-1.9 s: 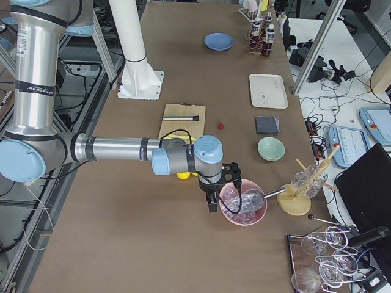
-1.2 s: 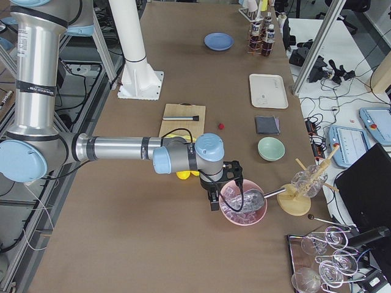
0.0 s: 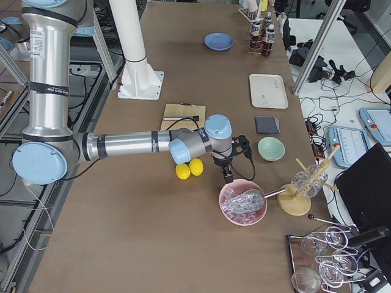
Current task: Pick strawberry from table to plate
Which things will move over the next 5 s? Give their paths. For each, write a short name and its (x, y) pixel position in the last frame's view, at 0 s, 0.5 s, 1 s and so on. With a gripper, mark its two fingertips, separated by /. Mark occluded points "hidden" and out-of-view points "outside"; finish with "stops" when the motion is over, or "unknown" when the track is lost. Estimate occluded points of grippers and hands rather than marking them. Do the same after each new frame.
blue plate: (219, 42) (219, 42) (219, 42) (219, 42) (219, 42) (219, 42) (218, 42) (218, 42) (222, 50) (225, 65) (225, 74)
robot's left gripper: outside (224, 10)/(222, 14) (223, 23)/(222, 27) (222, 30)/(221, 33) (222, 31)/(220, 34) (220, 34)/(219, 36) (220, 35)/(219, 37) (220, 36)/(220, 36) (222, 41)/(222, 41) (225, 58)/(225, 58) (220, 70)/(220, 70)
robot's right gripper: (222, 162)/(228, 180) (227, 143)/(231, 158) (226, 137)/(230, 152) stops

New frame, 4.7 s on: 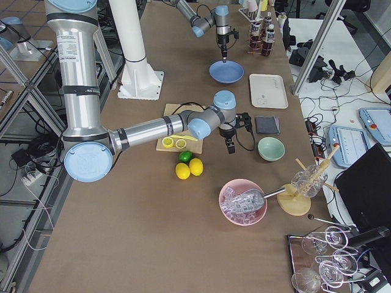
blue plate: (226, 71) (224, 76) (221, 81) (219, 85) stops
robot's left gripper: (224, 63)/(224, 63) (217, 73)/(218, 73) (217, 73)/(217, 74) (222, 54)/(223, 58) (226, 24)/(225, 28) outside/(223, 2) outside stops
robot's right gripper: (227, 138)/(231, 153) (226, 139)/(231, 153) (226, 138)/(231, 153) (226, 128)/(229, 143) (224, 117)/(226, 131) (223, 108)/(224, 120) (222, 112)/(222, 124) (222, 116)/(223, 127) (222, 120)/(223, 129) (222, 122)/(222, 130) (222, 121)/(222, 125)

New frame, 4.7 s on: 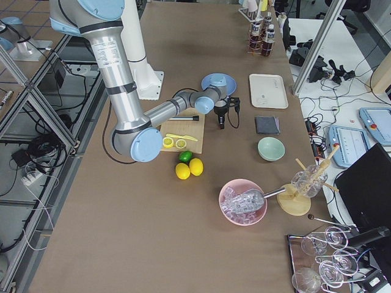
red strawberry: (221, 126) hidden hidden hidden hidden hidden hidden hidden (218, 86) stops
robot's right gripper: (222, 124)/(222, 129) (222, 115)/(222, 119) (223, 92)/(223, 96) (219, 80)/(218, 83) (220, 84)/(219, 87) (219, 85)/(218, 89) (219, 85)/(218, 89) (221, 78)/(219, 88) (236, 84)/(235, 95) (248, 115)/(251, 129) (243, 158)/(250, 176)

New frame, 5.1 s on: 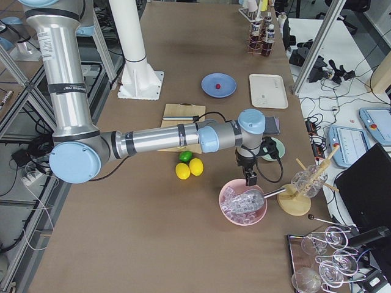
robot's right gripper: (240, 166)/(248, 184) (227, 191)/(234, 212) (223, 195)/(230, 216) (222, 195)/(229, 217) (221, 196)/(227, 217) stops

